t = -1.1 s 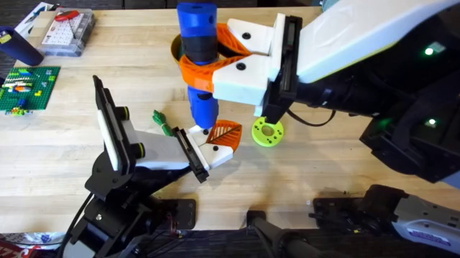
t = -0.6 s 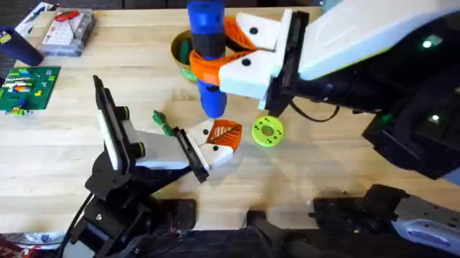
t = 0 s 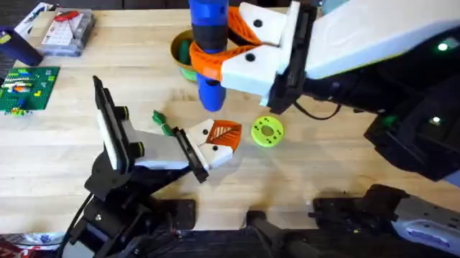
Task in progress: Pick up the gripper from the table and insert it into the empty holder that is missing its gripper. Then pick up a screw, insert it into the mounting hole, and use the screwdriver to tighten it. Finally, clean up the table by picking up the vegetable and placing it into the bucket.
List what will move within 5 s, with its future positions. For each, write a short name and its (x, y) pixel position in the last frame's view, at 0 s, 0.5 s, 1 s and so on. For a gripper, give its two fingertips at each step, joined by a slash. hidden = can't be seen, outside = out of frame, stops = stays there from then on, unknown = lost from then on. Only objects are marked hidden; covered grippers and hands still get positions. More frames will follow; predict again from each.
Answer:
blue electric screwdriver: (210, 47) (192, 33) (190, 34) (192, 38) (191, 56) (187, 61) (190, 58) (189, 57) stops
robot's right gripper: (174, 28)/(174, 27) outside outside outside (177, 17)/(178, 16) (163, 32)/(163, 31) (173, 35)/(173, 34) (171, 31)/(171, 30) (168, 34)/(169, 34) (167, 38)/(167, 37) (166, 39)/(167, 39)

